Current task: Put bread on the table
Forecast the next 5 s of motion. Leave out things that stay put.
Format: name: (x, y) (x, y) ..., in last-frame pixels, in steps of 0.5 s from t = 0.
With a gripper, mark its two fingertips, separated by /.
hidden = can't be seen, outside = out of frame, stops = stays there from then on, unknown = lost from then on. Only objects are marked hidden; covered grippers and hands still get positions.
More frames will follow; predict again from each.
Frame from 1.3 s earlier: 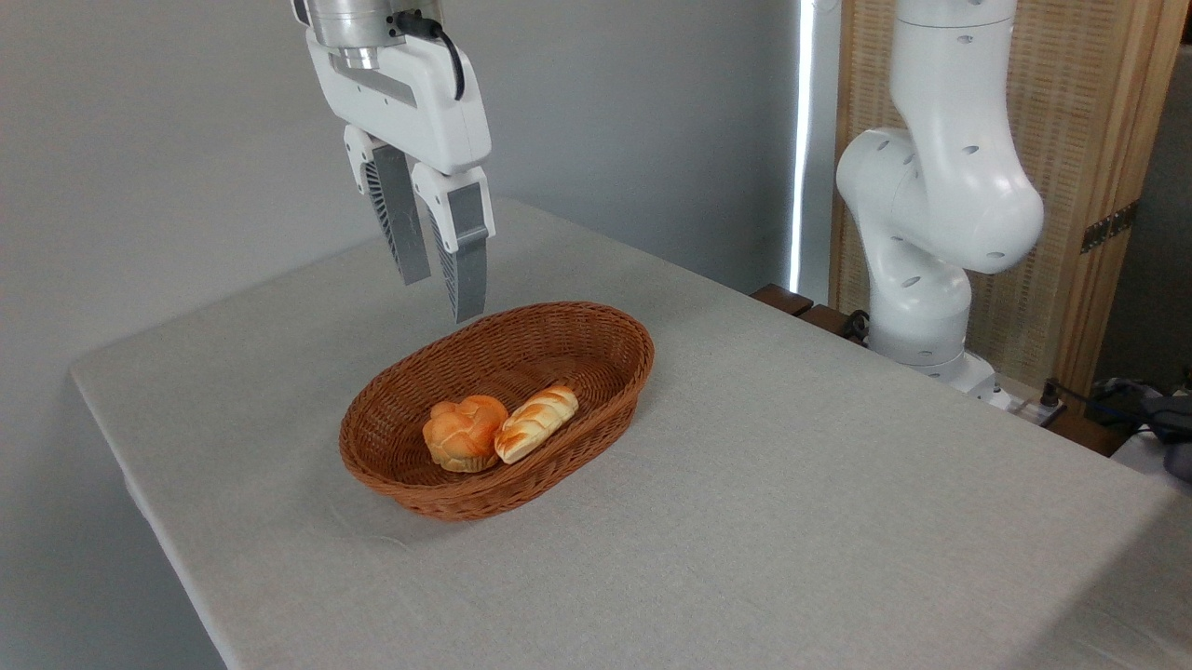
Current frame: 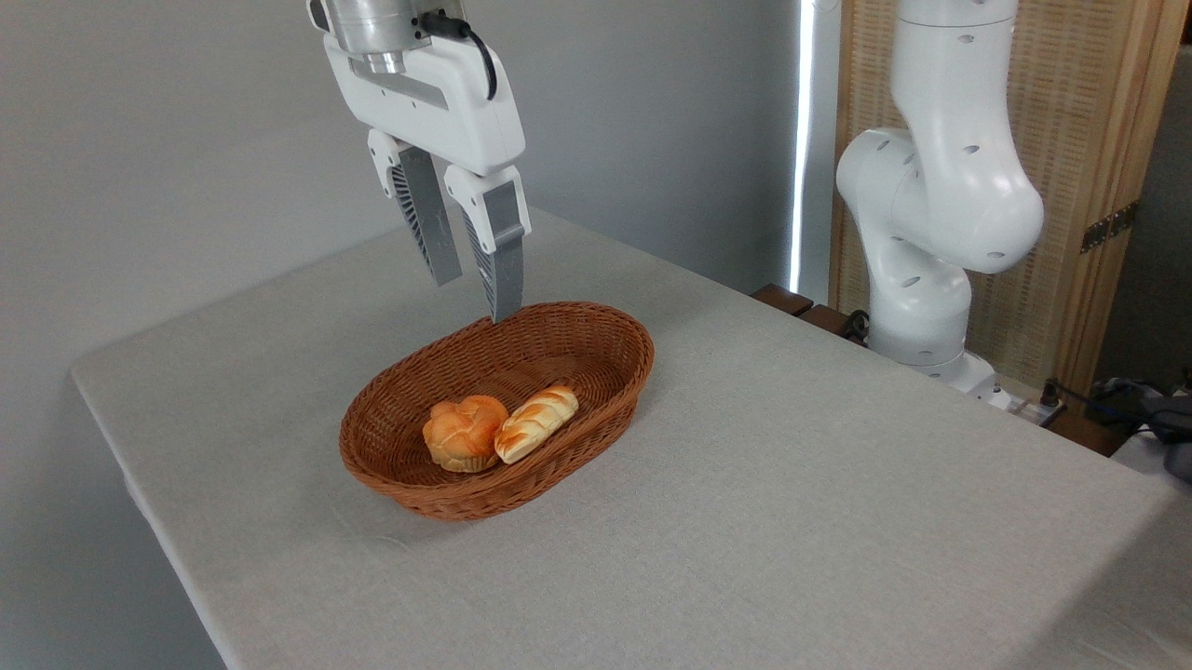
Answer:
long bread roll: (536, 423) (536, 423) (536, 423) (536, 423) (536, 423) (536, 423) (535, 423) (533, 423) (533, 423) (525, 418) (512, 411)
robot gripper: (449, 281)/(505, 318) (473, 300)/(531, 341) (495, 357)/(549, 396) (512, 381)/(564, 423) (514, 395)/(559, 435) (518, 402)/(557, 439) (522, 406)/(554, 437) (527, 411)/(549, 431) (529, 413)/(545, 427) (520, 405)/(534, 419) (505, 393)/(518, 406)

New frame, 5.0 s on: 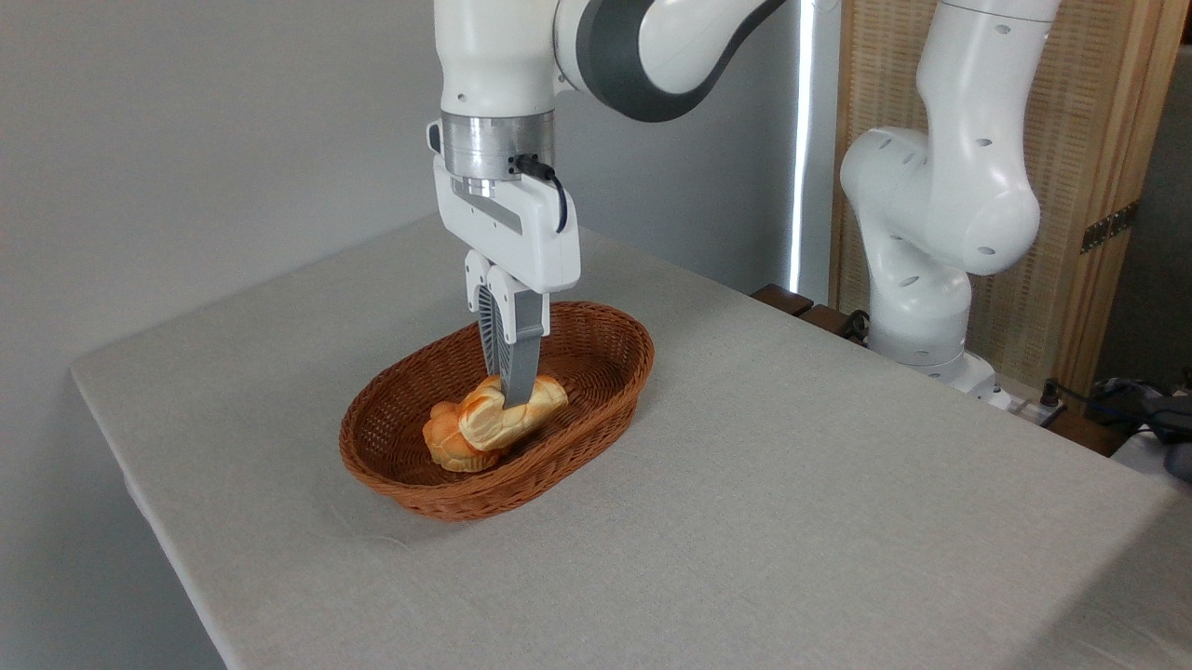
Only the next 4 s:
long bread roll: (512, 411) (543, 468) (557, 514) (479, 542) (446, 566) stops
robot gripper: (505, 393)/(518, 406) (539, 449)/(554, 463) (553, 494)/(569, 509) (518, 492)/(531, 512) (508, 483)/(533, 520) (483, 419)/(525, 465) (447, 321)/(502, 366) stops

